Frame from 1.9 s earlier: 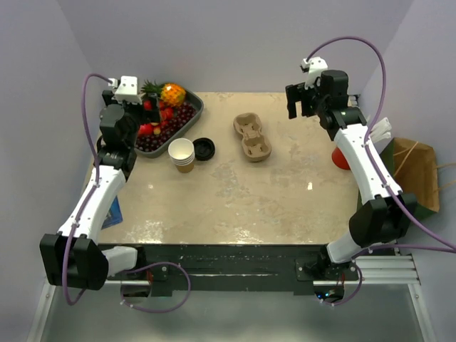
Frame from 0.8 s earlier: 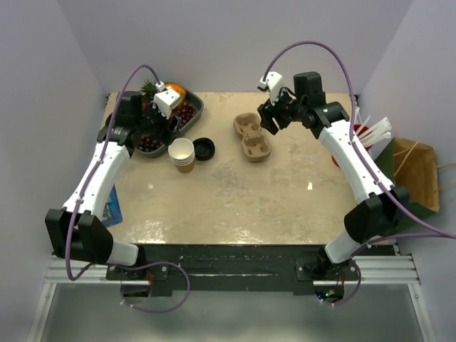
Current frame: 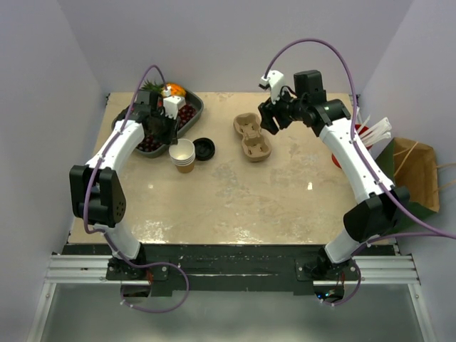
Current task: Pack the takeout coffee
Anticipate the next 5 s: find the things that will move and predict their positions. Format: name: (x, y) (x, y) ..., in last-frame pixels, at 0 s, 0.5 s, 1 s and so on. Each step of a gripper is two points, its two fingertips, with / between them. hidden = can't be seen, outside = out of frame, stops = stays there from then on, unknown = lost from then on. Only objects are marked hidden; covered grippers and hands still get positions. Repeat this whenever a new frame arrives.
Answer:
brown paper cup: (182, 152) (185, 150) (183, 142) (186, 122) (216, 150) (225, 168) (232, 184) (235, 183) stops
robot's left gripper: (175, 141)/(177, 143) (175, 141)/(175, 141) (173, 132)/(173, 132) (175, 111)/(175, 111) (206, 128)/(206, 128) (226, 163)/(226, 163) (230, 177)/(230, 177) (234, 168)/(234, 168) (235, 168)/(235, 168) (234, 169)/(235, 171) (230, 145)/(235, 156)
robot's right gripper: (262, 125)/(273, 113) (260, 127)/(271, 116) (260, 127)/(271, 116) (272, 107)/(286, 97) (279, 109)/(294, 100) (277, 112)/(292, 103) (276, 118)/(291, 110) (276, 119)/(290, 111) (275, 119)/(290, 111) (274, 120)/(289, 112) (272, 116)/(286, 108)

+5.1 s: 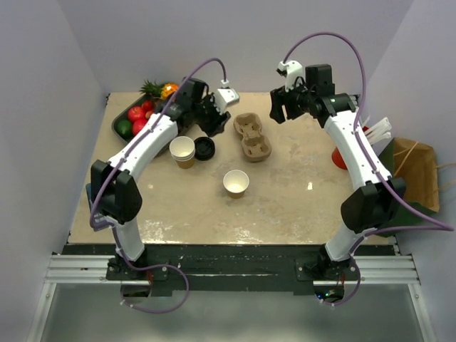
black cup lid: (204, 148) (204, 148) (204, 148) (204, 148) (204, 148) (205, 148) (209, 142) (221, 137) (223, 158) (224, 160) (224, 161)
robot's left gripper: (217, 122)/(224, 132) (207, 147)/(209, 153) (208, 155)/(209, 159) (207, 155)/(208, 157) (206, 159)/(208, 162) (209, 155)/(210, 157) (214, 147)/(215, 149) (224, 148)/(224, 150) (220, 170)/(220, 172) stops
robot's right gripper: (271, 115)/(286, 107) (272, 115)/(288, 106) (273, 116)/(288, 107) (273, 116)/(289, 107) (273, 116)/(289, 107) (272, 116)/(289, 107) (272, 116)/(288, 107) (257, 131)/(268, 117) (247, 160)/(243, 138) (233, 164)/(227, 151) (229, 165)/(224, 157)

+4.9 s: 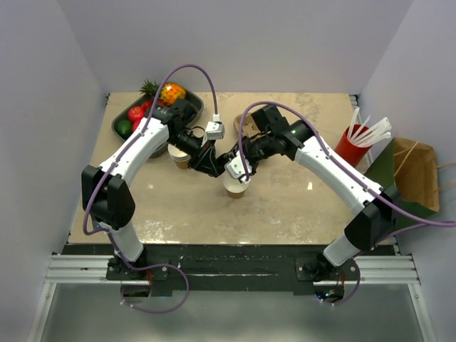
black cup lid: (224, 161) (224, 162) (225, 165) (228, 168) (231, 172) (234, 174) (237, 175) (237, 178) stops
robot's left gripper: (219, 173)/(219, 175) (219, 174)/(219, 175) (219, 168)/(217, 177) (202, 143)/(208, 159) (219, 149)/(226, 164) (220, 154)/(228, 167) (219, 154)/(228, 165) (222, 160)/(231, 170) (225, 163)/(233, 173) (226, 165)/(233, 176) (225, 167)/(232, 177)
robot's right gripper: (229, 165)/(224, 157) (227, 166)/(224, 161) (227, 166)/(226, 164) (247, 154)/(247, 153) (241, 165)/(241, 165) (244, 167)/(244, 168) (247, 168)/(247, 169) (247, 172)/(248, 172) (248, 172)/(249, 173) (247, 174)/(250, 176) (247, 173)/(250, 177)

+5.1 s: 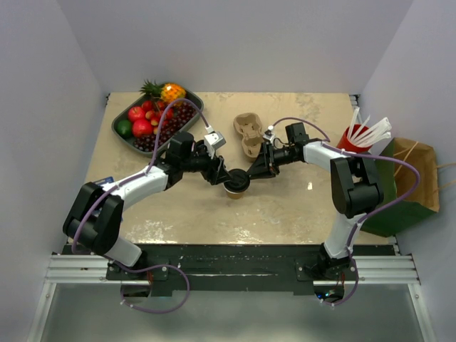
robot's left gripper: (225, 167)/(232, 177) (225, 169)/(232, 179) (224, 170)/(231, 180) (217, 166)/(225, 175) (216, 170)/(224, 177) (217, 173)/(225, 179) (217, 169)/(224, 177) (212, 173)/(220, 180) (212, 176)/(220, 182) (214, 178)/(222, 183) (215, 180)/(223, 186)
robot's right gripper: (247, 174)/(250, 178) (248, 174)/(251, 178) (245, 173)/(250, 176) (244, 169)/(249, 172) (242, 172)/(248, 174) (238, 176)/(244, 178) (237, 175)/(243, 176) (235, 178)/(241, 178) (234, 179)/(240, 179) (235, 181)/(242, 180) (237, 185)/(242, 183)

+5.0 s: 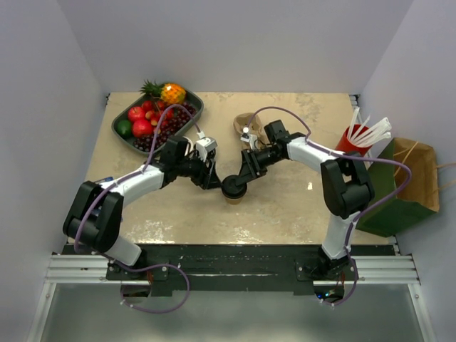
brown paper cup: (234, 190) (237, 192) (238, 195) stops
black cup lid: (234, 187) (237, 189) (238, 191) (239, 192) (239, 192) (239, 195) stops
robot's left gripper: (215, 179)/(223, 186) (218, 180)/(225, 188) (220, 180)/(226, 189) (221, 181)/(227, 191) (222, 181)/(228, 190) (222, 181)/(228, 191) (222, 184)/(227, 193) (222, 185)/(228, 194) stops
robot's right gripper: (237, 185)/(242, 183) (238, 187)/(242, 183) (237, 189)/(241, 181) (239, 184)/(244, 172) (242, 196)/(238, 177) (243, 204)/(236, 183) (243, 205)/(236, 185) stops

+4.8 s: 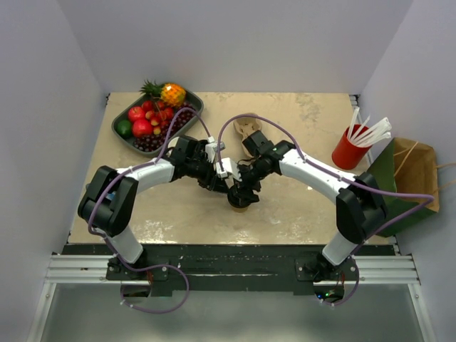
brown paper cup: (239, 198) (238, 198) (238, 198) (236, 196) (216, 178) (200, 167) (203, 167) (224, 136) (224, 162) (220, 176) (217, 179)
black cup lid: (239, 197) (238, 196) (238, 197) (236, 195) (216, 175) (199, 163) (202, 161) (224, 131) (223, 156) (219, 171) (217, 175)
robot's left gripper: (223, 189)/(229, 192) (222, 187)/(229, 192) (222, 186)/(228, 190) (214, 168)/(221, 175) (193, 152)/(202, 160) (185, 147)/(195, 155) (181, 139)/(191, 146) (186, 133)/(195, 141) (188, 145)/(197, 152) (206, 159)/(214, 165) (210, 166)/(219, 171)
robot's right gripper: (240, 204)/(236, 187) (239, 206)/(237, 189) (238, 205)/(236, 187) (238, 205)/(235, 187) (215, 181)/(214, 165) (197, 171)/(197, 156) (198, 170)/(201, 151) (221, 141)/(228, 122) (218, 163)/(224, 150) (216, 181)/(217, 166) (215, 182)/(215, 167)

